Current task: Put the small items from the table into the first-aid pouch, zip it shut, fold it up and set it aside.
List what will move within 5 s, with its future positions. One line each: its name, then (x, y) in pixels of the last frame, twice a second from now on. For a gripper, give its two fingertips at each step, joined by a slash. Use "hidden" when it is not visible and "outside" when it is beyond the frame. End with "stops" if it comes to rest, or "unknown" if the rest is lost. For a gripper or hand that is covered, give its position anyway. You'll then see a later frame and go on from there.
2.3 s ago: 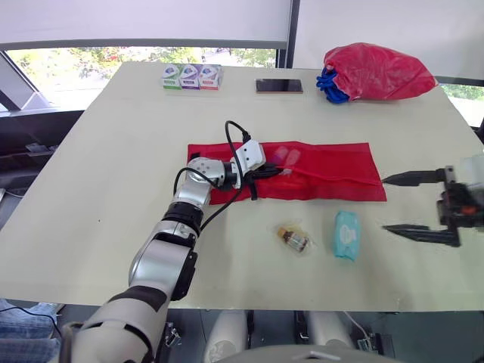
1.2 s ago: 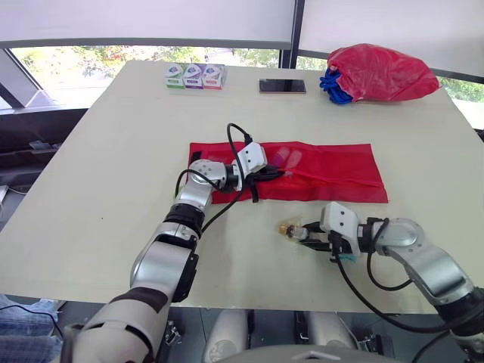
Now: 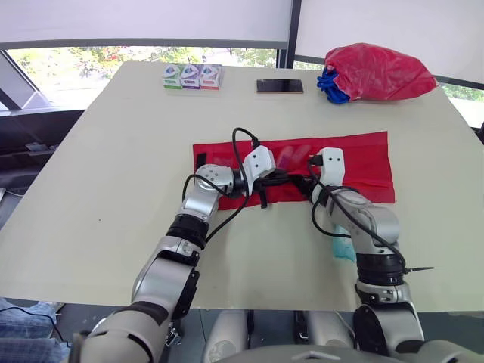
red first-aid pouch: (293, 170) (292, 172) (291, 173) (284, 169) (286, 173) (286, 180) (284, 181) (287, 181) (290, 181) (288, 181) (280, 182)
small wrapped brown bottle: hidden hidden (299, 179) (301, 165) (301, 172) (296, 182) (293, 185) hidden hidden hidden hidden
light blue wipes packet: (346, 237) (346, 237) (346, 237) (346, 237) (347, 237) (351, 240) (351, 240) (353, 241) (355, 242) (354, 241) (352, 240)
green plush ring zipper pull: hidden hidden hidden (201, 219) (201, 221) hidden (182, 216) (185, 212) (188, 209) (186, 210) (177, 211)
left gripper: (290, 175)/(290, 179) (290, 175)/(290, 178) (290, 175)/(290, 178) (288, 177)/(288, 180) (290, 181)/(290, 183) (287, 191)/(287, 193) (275, 181)/(275, 195) (290, 164)/(296, 189) (316, 159)/(325, 190) (327, 167)/(335, 196) (307, 169)/(316, 196)
right gripper: (291, 176)/(289, 181) (297, 179)/(292, 185) (304, 179)/(297, 186) (309, 166)/(304, 172) (311, 182)/(307, 185) (332, 189)/(330, 192) (377, 176)/(361, 198) (397, 171)/(378, 200) (408, 172)/(387, 203) (414, 178)/(392, 209) (416, 182)/(393, 214)

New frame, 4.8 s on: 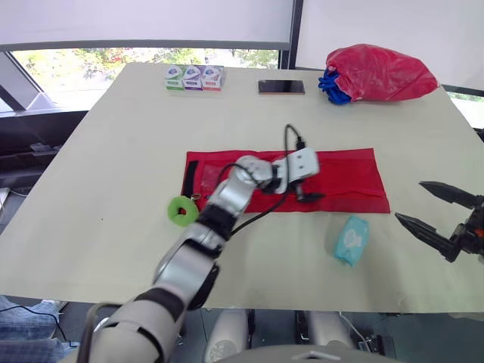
red first-aid pouch: (284, 181) (272, 183) (261, 185) (251, 187) (251, 187) (251, 187) (252, 186) (253, 185) (256, 185) (260, 185) (265, 190)
light blue wipes packet: (352, 240) (352, 240) (352, 240) (352, 240) (352, 240) (352, 240) (352, 240) (352, 240) (343, 226) (337, 211) (338, 199)
green plush ring zipper pull: (183, 211) (169, 212) (155, 213) (144, 213) (144, 213) (144, 213) (145, 214) (147, 215) (150, 216) (154, 216) (160, 216)
left gripper: (316, 166)/(326, 196) (293, 175)/(300, 196) (270, 185)/(274, 195) (257, 185)/(260, 195) (285, 165)/(292, 198) (308, 178)/(313, 198) (315, 188)/(316, 192) (319, 185)/(319, 188) (323, 184)/(323, 187) (328, 184)/(328, 187) (337, 191)/(337, 194)
right gripper: (418, 183)/(395, 214) (411, 181)/(390, 213) (405, 178)/(384, 212) (400, 176)/(381, 211) (406, 178)/(386, 212) (417, 183)/(396, 216) (411, 195)/(387, 225) (375, 220)/(349, 241) (361, 223)/(342, 235) (348, 222)/(336, 226) (344, 208)/(333, 211)

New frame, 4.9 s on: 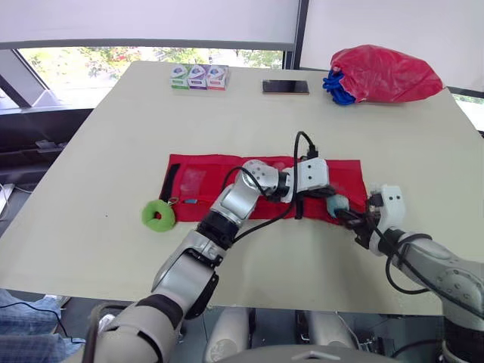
red first-aid pouch: (263, 189) (271, 192) (271, 192) (272, 192) (304, 194) (357, 200) (357, 200) (357, 200) (357, 200) (359, 200) (362, 200)
small wrapped brown bottle: hidden hidden hidden hidden (308, 199) (365, 206) (365, 206) hidden hidden (368, 204) hidden
light blue wipes packet: (337, 201) (344, 188) (344, 188) (345, 188) (368, 188) (430, 199) (426, 198) hidden hidden hidden (432, 200)
green plush ring zipper pull: (159, 216) (166, 219) (167, 219) (168, 220) (196, 222) (254, 219) (254, 219) (254, 219) (255, 219) (258, 218) (261, 218)
left gripper: (336, 190)/(336, 193) (341, 195)/(341, 198) (344, 191)/(344, 198) (347, 188)/(347, 197) (284, 172)/(286, 209) (237, 185)/(237, 225) (228, 179)/(240, 196) (243, 179)/(252, 183) (259, 183)/(262, 184) (262, 188)/(265, 190) (265, 190)/(268, 192)
right gripper: (342, 209)/(334, 212) (352, 203)/(327, 208) (359, 208)/(344, 212) (366, 213)/(361, 216) (393, 215)/(390, 218) (456, 228)/(453, 231) (417, 184)/(400, 205) (378, 160)/(358, 196) (353, 160)/(338, 201) (323, 174)/(311, 216) (288, 196)/(279, 235)

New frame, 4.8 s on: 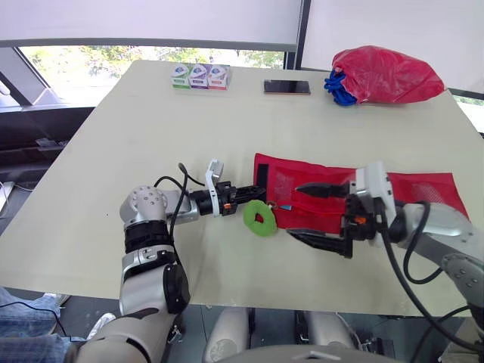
red first-aid pouch: (361, 200) (365, 201) (368, 202) (368, 202) (352, 196) (340, 193) (314, 192) (292, 190) stops
small wrapped brown bottle: hidden hidden (376, 208) (376, 208) hidden (345, 197) (322, 195) (302, 193) stops
light blue wipes packet: (430, 200) (434, 200) (436, 201) (436, 201) (421, 194) (406, 191) (382, 185) (362, 181) (357, 181) (355, 182) (359, 183)
green plush ring zipper pull: (259, 218) (264, 219) (267, 220) (268, 217) (301, 183) (334, 172) (387, 184) (430, 194) (428, 198) (405, 197) (408, 200)
left gripper: (263, 190)/(266, 191) (268, 190)/(271, 192) (272, 191)/(275, 193) (271, 191)/(275, 192) (256, 193)/(259, 194) (244, 194)/(247, 196) (218, 197)/(221, 199) (196, 199)/(199, 201) (192, 196)/(195, 198) (196, 192)/(199, 197) (224, 182)/(225, 206)
right gripper: (295, 189)/(286, 231) (277, 207)/(270, 241) (263, 221)/(258, 245) (265, 219)/(265, 227) (308, 181)/(305, 183) (346, 168)/(342, 169) (399, 181)/(395, 183) (443, 193)/(439, 196) (447, 200)/(439, 202) (445, 209)/(424, 209) (418, 209)/(405, 210)

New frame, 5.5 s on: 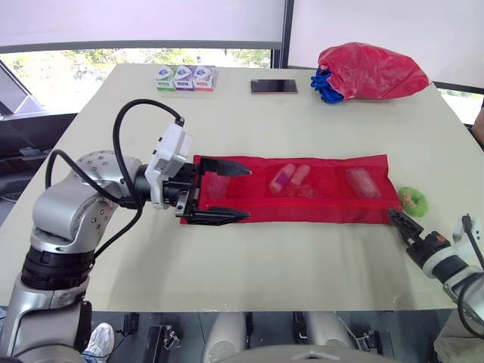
red first-aid pouch: (291, 190) (288, 189) (287, 188) (316, 195) (331, 201) (292, 203) (290, 203) (290, 203) (290, 203) (285, 204) (279, 205)
small wrapped brown bottle: (301, 193) (299, 192) (297, 191) (322, 199) (341, 206) hidden hidden hidden hidden hidden hidden
light blue wipes packet: (363, 184) (360, 183) (357, 181) (382, 186) (402, 190) hidden hidden hidden hidden hidden hidden
green plush ring zipper pull: (412, 202) (408, 200) (407, 199) (433, 199) (433, 198) (343, 194) (324, 200) (318, 202) (318, 202) (313, 205) (307, 209)
left gripper: (252, 172)/(250, 216) (264, 175)/(259, 220) (266, 171)/(263, 216) (264, 169)/(262, 212) (261, 166)/(262, 206) (254, 159)/(259, 197) (234, 168)/(244, 197) (200, 187)/(217, 199) (218, 187)/(226, 189) (219, 190)/(223, 191) (211, 195)/(215, 196)
right gripper: (392, 209)/(387, 212) (392, 203)/(387, 204) (375, 190)/(371, 192) (410, 200)/(406, 203) (416, 210)/(413, 212) (334, 209)/(330, 216) (340, 187)/(330, 217) (345, 165)/(336, 207) (340, 159)/(332, 203) (328, 169)/(323, 201) (315, 183)/(313, 197)

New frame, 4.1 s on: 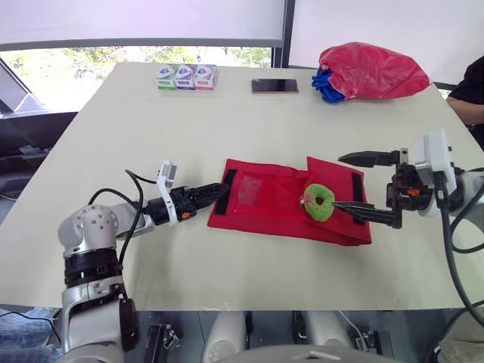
red first-aid pouch: (290, 203) (284, 204) (278, 206) (277, 202) (294, 193) (312, 194) (317, 199) (320, 202) (322, 204) stops
green plush ring zipper pull: (318, 202) (312, 206) (306, 209) (300, 213) (295, 211) (300, 212) hidden hidden hidden hidden hidden
left gripper: (225, 186)/(230, 187) (217, 191)/(222, 192) (209, 196)/(214, 198) (220, 186)/(224, 187) (270, 160)/(274, 162) (309, 160)/(312, 161) (329, 178)/(333, 181) (341, 190)/(346, 195) (347, 187)/(353, 203) (356, 180)/(359, 195) (361, 210)/(363, 214)
right gripper: (338, 159)/(331, 203) (325, 172)/(321, 200) (312, 185)/(311, 196) (304, 198)/(304, 202) (298, 196)/(298, 200) (322, 195)/(322, 199) (386, 192)/(383, 198) (415, 198)/(403, 219) (435, 202)/(416, 231) stops

